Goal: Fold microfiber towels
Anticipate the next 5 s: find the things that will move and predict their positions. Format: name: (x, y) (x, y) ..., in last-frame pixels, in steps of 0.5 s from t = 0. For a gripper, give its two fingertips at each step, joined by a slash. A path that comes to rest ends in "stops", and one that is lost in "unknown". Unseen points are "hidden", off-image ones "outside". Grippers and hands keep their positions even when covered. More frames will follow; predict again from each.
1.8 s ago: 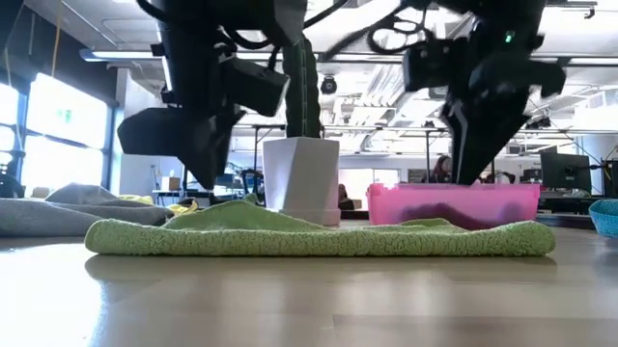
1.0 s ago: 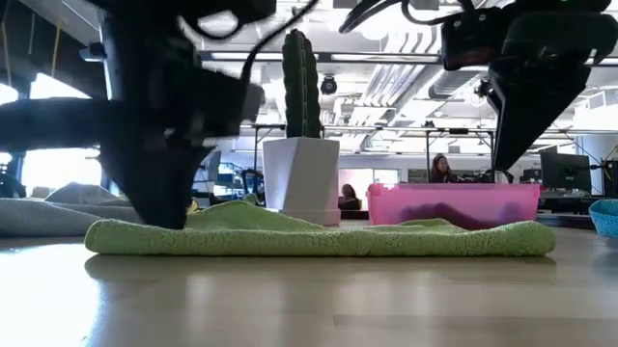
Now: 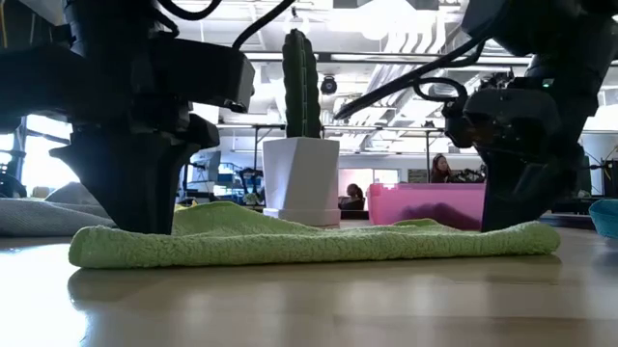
green microfiber towel: (309, 240) (309, 240) (305, 238) (311, 239) (378, 222) (445, 204) (440, 193) (423, 198) (405, 230) (402, 236) (402, 236)
robot's left gripper: (145, 260)/(135, 266) (150, 259)/(140, 265) (159, 259)/(149, 265) (162, 253)/(152, 258) (154, 237)/(142, 242) (114, 237)/(97, 243) (126, 225)/(111, 231) (123, 223)/(108, 230) (143, 218)/(129, 225) (188, 218)/(177, 224) (188, 220)/(177, 225)
robot's right gripper: (482, 240)/(491, 246) (449, 229)/(471, 243) (427, 234)/(445, 249) (454, 252)/(455, 252) (532, 209)/(532, 209) (483, 147)/(483, 147) (404, 136)/(404, 136) (374, 147)/(383, 151) (429, 146)/(429, 141) (408, 209)/(392, 197) (428, 244)/(400, 228)

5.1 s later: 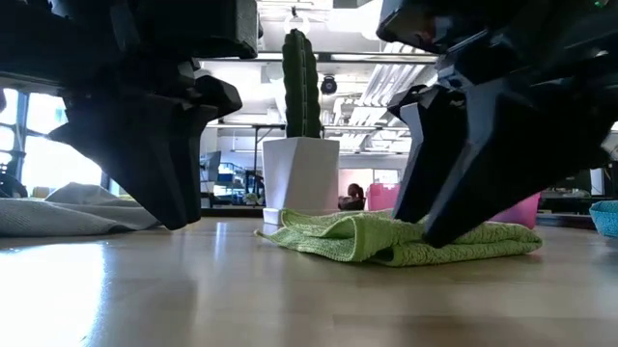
green microfiber towel: (402, 236) (402, 236) (402, 236) (405, 235) (422, 227) (441, 213) (463, 193) (483, 168) (491, 139) (488, 157) (478, 170)
robot's left gripper: (189, 220)/(178, 225) (188, 220)/(178, 225) (193, 218)/(183, 223) (194, 218)/(184, 223) (188, 218)/(178, 223) (152, 219)/(136, 225) (151, 216)/(136, 222) (173, 211)/(163, 217) (212, 208)/(205, 214) (225, 207)/(219, 213) (211, 208)/(204, 214)
robot's right gripper: (418, 240)/(394, 225) (424, 247)/(395, 232) (424, 282)/(378, 240) (399, 296)/(377, 262) (393, 281)/(392, 280) (411, 182)/(410, 182) (428, 173)/(428, 172) (456, 131)/(456, 131) (476, 105)/(476, 105) (469, 137)/(469, 136) (437, 174)/(437, 174)

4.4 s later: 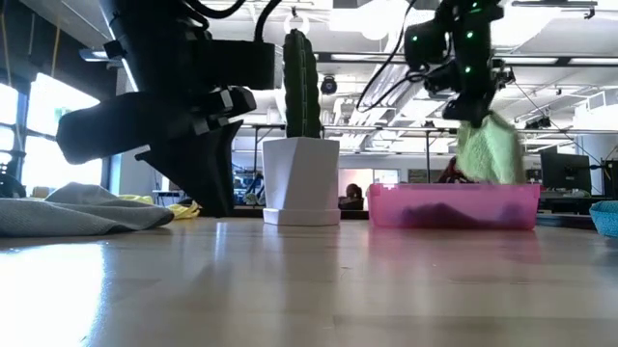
green microfiber towel: (491, 154) (480, 167) (470, 180) (462, 191) (462, 196) stops
blue microfiber towel: (608, 218) (608, 218) (608, 218) (608, 218) (608, 218) (608, 218) (609, 220) (609, 224) (609, 227) (604, 218) (569, 190)
robot's left gripper: (225, 207)/(219, 213) (212, 208)/(206, 214) (206, 208)/(199, 214) (205, 208)/(198, 214) (212, 208)/(205, 214) (219, 208)/(213, 214) (228, 206)/(223, 211) (229, 205)/(224, 210) (235, 202)/(230, 207) (246, 198)/(242, 203) (358, 127)/(360, 127)
robot's right gripper: (476, 128)/(476, 128) (446, 171)/(446, 171) (430, 192)/(430, 192) (428, 194)/(428, 191) (461, 152)/(463, 150) outside outside outside outside outside (504, 113)/(504, 113)

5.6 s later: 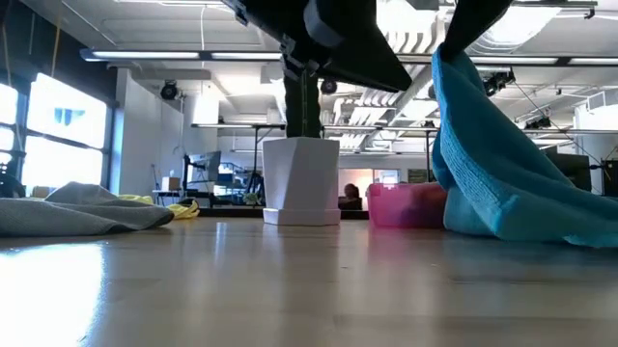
blue microfiber towel: (505, 181) (481, 185) (462, 190) (454, 192) (455, 192) (456, 194) (441, 196) (415, 200) (335, 212) (307, 214) (298, 214)
robot's left gripper: (399, 88)/(406, 87) (394, 116)/(400, 115) (391, 118)/(395, 118) (394, 102)/(410, 100) (388, 163)/(403, 162) (384, 196)/(395, 196) (377, 201)/(378, 201) (286, 176)/(286, 176) (205, 177)/(205, 177) (199, 172)/(199, 172) (182, 169)/(182, 169)
robot's right gripper: (441, 61)/(441, 61) (423, 77)/(423, 77) (423, 94)/(423, 94) (426, 98)/(426, 98) (422, 97)/(422, 97) (421, 96)/(421, 96) (423, 99)/(423, 99) (412, 120)/(406, 124) (372, 144)/(361, 141) (350, 158)/(338, 150) (334, 166)/(318, 162)

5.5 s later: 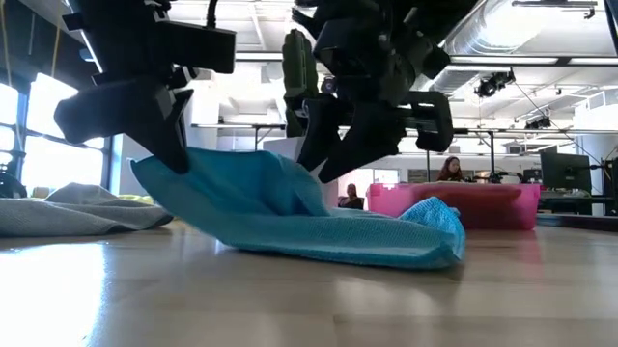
blue microfiber towel: (290, 213) (284, 213) (265, 216) (256, 218) (257, 218) (258, 218) (258, 218) (256, 218) (256, 220) (261, 220) (282, 214)
robot's left gripper: (182, 167)/(182, 167) (179, 168)/(179, 168) (117, 186)/(117, 186) (111, 186)/(111, 186) (116, 185)/(116, 185) (119, 184)/(119, 184) (120, 184)/(120, 184) (116, 185)/(116, 185) (104, 184)/(104, 184) (109, 183)/(109, 183) (141, 171)/(141, 171)
robot's right gripper: (321, 182)/(301, 175) (340, 208)/(325, 204) (407, 216)/(390, 216) (323, 181)/(308, 176) (319, 206)/(310, 201) (330, 191)/(322, 197) (326, 178)/(299, 175) (330, 195)/(298, 196) (336, 228)/(306, 230) (367, 211)/(348, 214) (388, 186)/(388, 186)

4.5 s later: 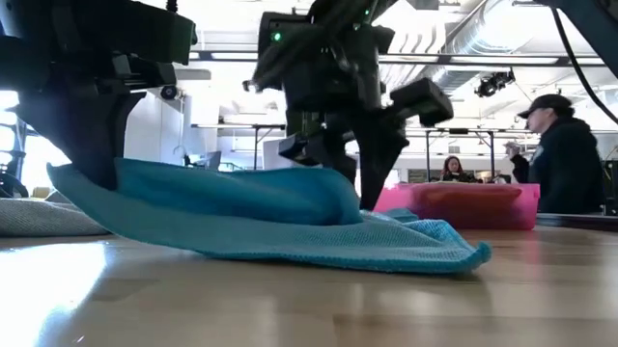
blue microfiber towel: (261, 220) (282, 214) (295, 180) (320, 135) (329, 141) (301, 175) (265, 200) (262, 203) (259, 207) (256, 206) (240, 199)
robot's left gripper: (109, 183)/(109, 183) (141, 171)/(141, 171) (194, 124)/(194, 124) (242, 18)/(242, 18) (221, 51)/(221, 51) (155, 114)/(155, 114) (119, 124)/(119, 124) (117, 136)/(116, 136) (116, 142)/(116, 142) (107, 143)/(107, 143) (69, 141)/(69, 141)
robot's right gripper: (367, 211)/(348, 214) (388, 186)/(388, 186) (405, 117)/(405, 117) (412, 39)/(412, 39) (431, 59)/(431, 59) (462, 148)/(461, 150) (587, 162)/(534, 171) (581, 256)/(544, 237) (589, 264)/(555, 244) (571, 276)/(544, 260) (594, 245)/(592, 244)

